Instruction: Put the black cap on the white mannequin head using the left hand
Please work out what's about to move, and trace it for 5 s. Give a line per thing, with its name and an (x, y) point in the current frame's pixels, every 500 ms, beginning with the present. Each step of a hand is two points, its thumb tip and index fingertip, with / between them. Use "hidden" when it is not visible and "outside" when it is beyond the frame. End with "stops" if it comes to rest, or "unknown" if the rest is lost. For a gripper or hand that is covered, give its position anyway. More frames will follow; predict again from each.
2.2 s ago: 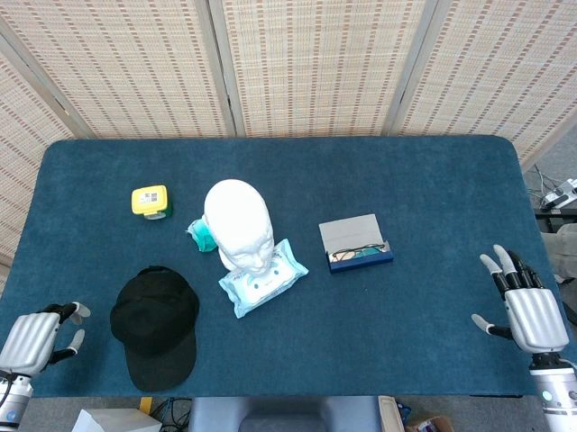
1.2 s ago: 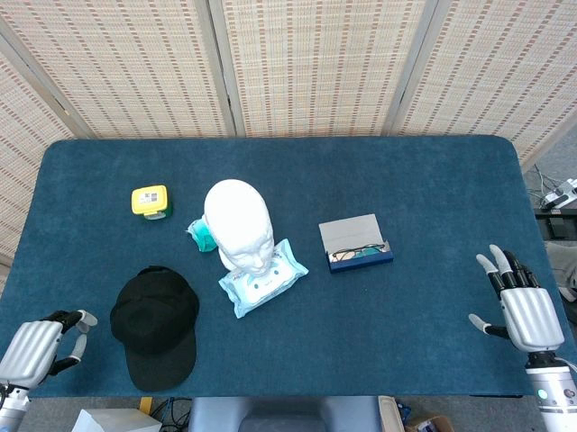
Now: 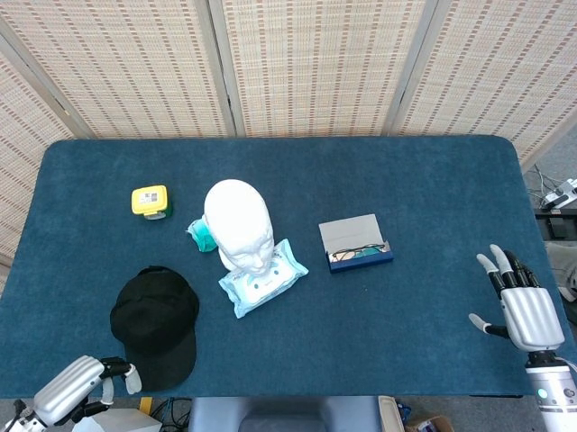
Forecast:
black baseball cap: (155, 326) (155, 326) (155, 326) (152, 318) (146, 303) (141, 291) stops
left robot hand: (108, 380)/(138, 390) (129, 382)/(154, 392) (132, 368)/(155, 376) (125, 354)/(151, 359) (118, 336)/(144, 338) (108, 325)/(133, 321) (108, 333)/(122, 313) (117, 350)/(123, 321) (125, 357)/(128, 331) (129, 354)/(130, 333) (131, 350)/(131, 332)

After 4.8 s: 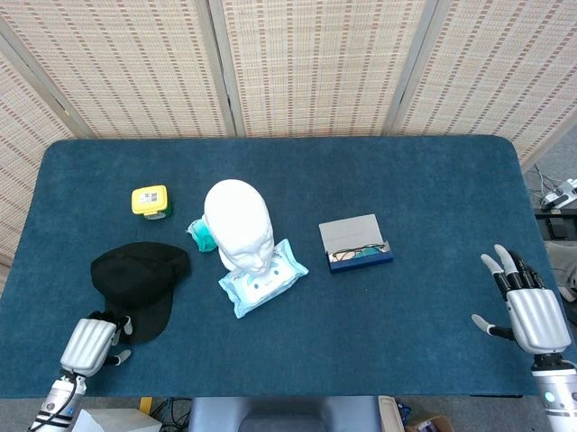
black baseball cap: (139, 288) (139, 288) (139, 288) (137, 276) (136, 267) (136, 261) (136, 257) (136, 255) (135, 254) (131, 251) (130, 245)
left robot hand: (130, 351)/(130, 332) (133, 347)/(133, 332) (134, 345)/(133, 328) (132, 332)/(128, 318) (133, 320)/(128, 302) (127, 310)/(121, 295) (122, 303)/(118, 292) (120, 301)/(114, 294) (119, 301)/(113, 296) (120, 299)/(115, 295) (125, 295)/(120, 291)
right robot hand: (472, 316)/(482, 256) (473, 315)/(483, 255) (473, 315)/(484, 255) (475, 316)/(485, 255) (476, 316)/(487, 255) (477, 316)/(488, 255) (478, 315)/(490, 255) (479, 315)/(491, 254) (480, 315)/(493, 254) stops

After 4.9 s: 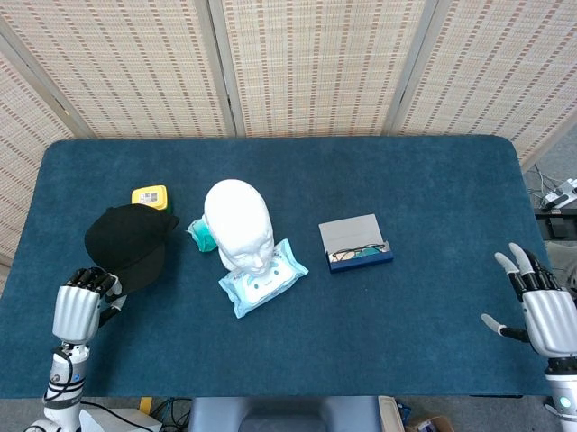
black baseball cap: (129, 246) (133, 243) (130, 226) (127, 208) (138, 188) (160, 184) (193, 196) (229, 218) (235, 231) (234, 237) (237, 236)
left robot hand: (124, 296)/(119, 292) (128, 292)/(122, 288) (122, 280)/(114, 276) (121, 261)/(113, 257) (129, 245)/(121, 241) (148, 245)/(141, 240) (173, 260)/(168, 254) (206, 279)/(206, 272) (216, 292)/(220, 287) (216, 298)/(218, 293) (219, 303)/(229, 281)
right robot hand: (482, 315)/(496, 254) (482, 315)/(497, 254) (483, 315)/(498, 253) (483, 315)/(498, 253) (483, 315)/(498, 253) (484, 315)/(499, 253) (486, 315)/(500, 253) (488, 314)/(505, 252) (491, 313)/(509, 251) stops

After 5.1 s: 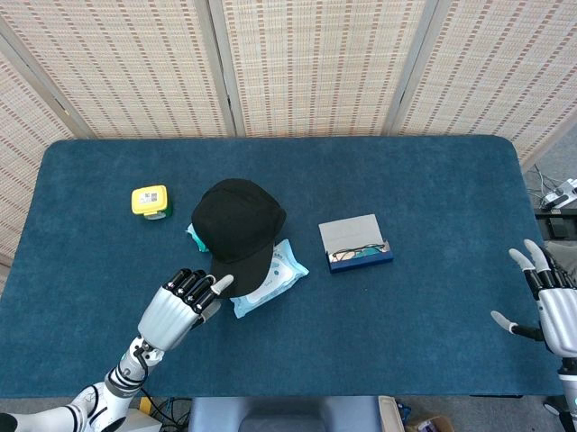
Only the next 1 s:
left robot hand: (219, 303)/(232, 278) (206, 305)/(219, 274) (160, 307)/(164, 277)

